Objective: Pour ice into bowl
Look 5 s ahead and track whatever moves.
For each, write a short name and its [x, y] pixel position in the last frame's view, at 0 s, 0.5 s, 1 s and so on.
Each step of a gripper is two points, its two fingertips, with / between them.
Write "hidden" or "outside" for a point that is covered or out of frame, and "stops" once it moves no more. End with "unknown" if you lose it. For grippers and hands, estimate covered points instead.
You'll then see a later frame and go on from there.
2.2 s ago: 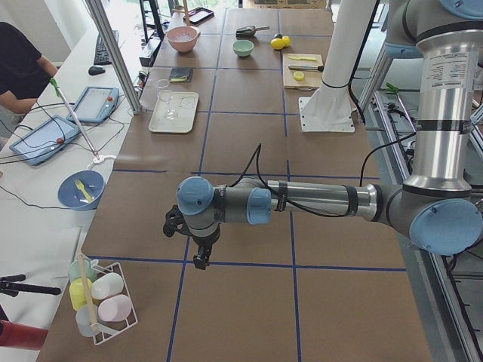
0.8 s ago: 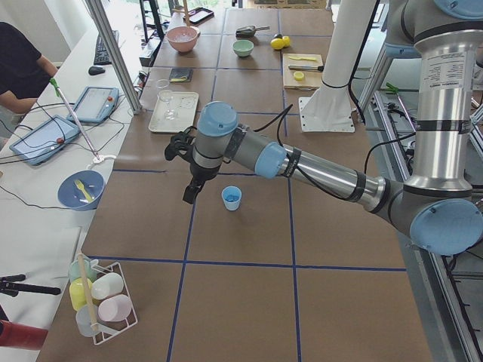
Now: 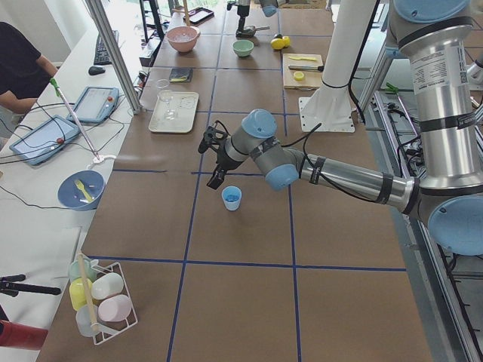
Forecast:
light blue cup: [232, 198] [232, 198] [232, 198] [232, 198] [232, 198] [232, 198] [232, 198] [231, 198] [229, 198] [228, 187] [227, 174]
green bowl: [243, 48] [244, 49] [244, 49] [237, 52] [229, 58] [230, 76] [234, 98] [236, 110] [239, 116] [240, 121] [240, 126]
robot's left gripper: [210, 185]/[218, 165] [210, 183]/[218, 163] [209, 182]/[217, 162] [214, 187]/[223, 167] [232, 199]/[237, 179] [242, 210]/[244, 191] [240, 209]/[241, 190] [231, 208]/[232, 190] [227, 209]/[228, 192] [225, 206]/[226, 192] [223, 180]/[226, 168]
robot's right gripper: [241, 41]/[243, 36] [245, 48]/[245, 44] [245, 49]/[245, 48] [241, 49]/[241, 48] [232, 58]/[232, 58] [234, 76]/[234, 76] [239, 100]/[239, 100] [241, 111]/[242, 111] [243, 114]/[243, 113] [243, 118]/[243, 118] [244, 122]/[244, 121]

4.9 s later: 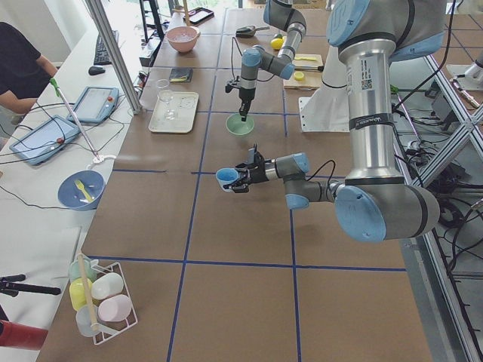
light blue cup: [227, 179] [227, 162] [228, 144] [229, 132] [230, 127] [232, 124] stops
robot's left gripper: [224, 188]/[225, 176] [223, 170]/[226, 158] [222, 150]/[226, 139] [223, 132]/[227, 124] [225, 122]/[229, 122] [228, 120]/[231, 126] [229, 119]/[232, 129] [230, 117]/[232, 129] stops
robot's right gripper: [243, 121]/[244, 121] [241, 121]/[244, 117] [237, 101]/[242, 95] [242, 86]/[246, 81] [244, 82]/[247, 77] stops

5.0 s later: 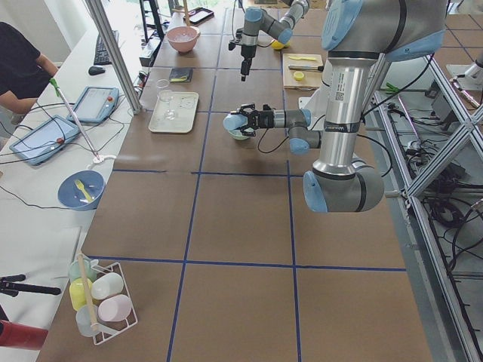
light blue cup: [235, 122] [235, 114] [236, 109] [238, 110] [237, 121] [235, 139] [234, 158] [232, 174] [229, 184] [226, 188] [223, 191]
robot's left gripper: [230, 114]/[231, 128] [230, 106]/[231, 120] [232, 100]/[235, 114] [232, 103]/[237, 114] [231, 116]/[238, 122] [228, 140]/[235, 140] [226, 166]/[232, 161] [226, 185]/[231, 175] [222, 194]/[225, 182] [220, 198]/[222, 186] [219, 198]/[221, 186]
robot's right gripper: [243, 82]/[246, 76] [243, 82]/[246, 76] [243, 82]/[246, 76] [243, 82]/[246, 77] [242, 83]/[246, 78] [240, 89]/[244, 83] [241, 95]/[245, 90] [243, 99]/[247, 93] [243, 102]/[247, 96] [240, 116]/[245, 108] [240, 123]/[244, 115]

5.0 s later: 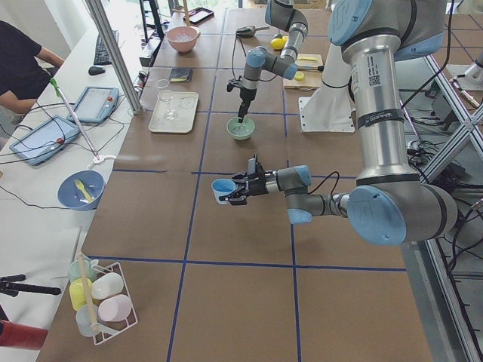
light blue cup: [223, 191] [223, 195] [223, 199] [225, 199] [227, 199] stops
green bowl: [241, 128] [239, 128] [238, 127] [235, 123] [233, 118] [230, 114] [232, 100] [233, 86] [236, 71] [239, 57] [242, 51]
robot's left gripper: [219, 198]/[221, 186] [219, 201]/[221, 189] [219, 206]/[220, 194] [223, 205]/[224, 193] [225, 206]/[227, 191] [225, 206]/[228, 190] [226, 197]/[230, 181] [216, 191]/[222, 176] [199, 181]/[208, 172] [172, 165]/[188, 163] [156, 162]/[175, 159]
robot's right gripper: [240, 123]/[244, 115] [240, 125]/[242, 121] [240, 123]/[240, 122] [237, 117]/[237, 117] [235, 115]/[235, 114] [234, 110]/[234, 109] [234, 99]/[234, 99] [235, 81]/[235, 81] [235, 64]/[235, 64] [239, 54]/[239, 54] [242, 46]/[242, 45]

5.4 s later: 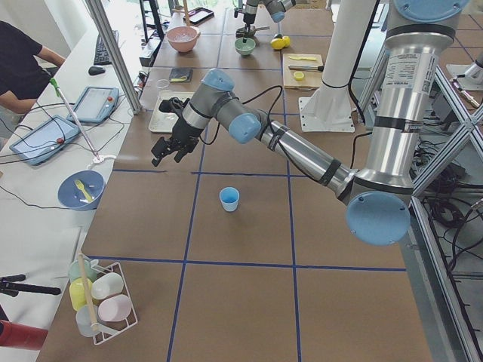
robot's left gripper: [155, 165]/[175, 162] [155, 175]/[176, 171] [161, 186]/[181, 178] [169, 207]/[189, 192] [197, 244]/[210, 222] [205, 260]/[216, 235] stops
robot's right gripper: [244, 44]/[244, 44] [244, 41]/[244, 37] [245, 27]/[243, 20] [248, 11]/[246, 5] [251, 7]/[250, 3] stops

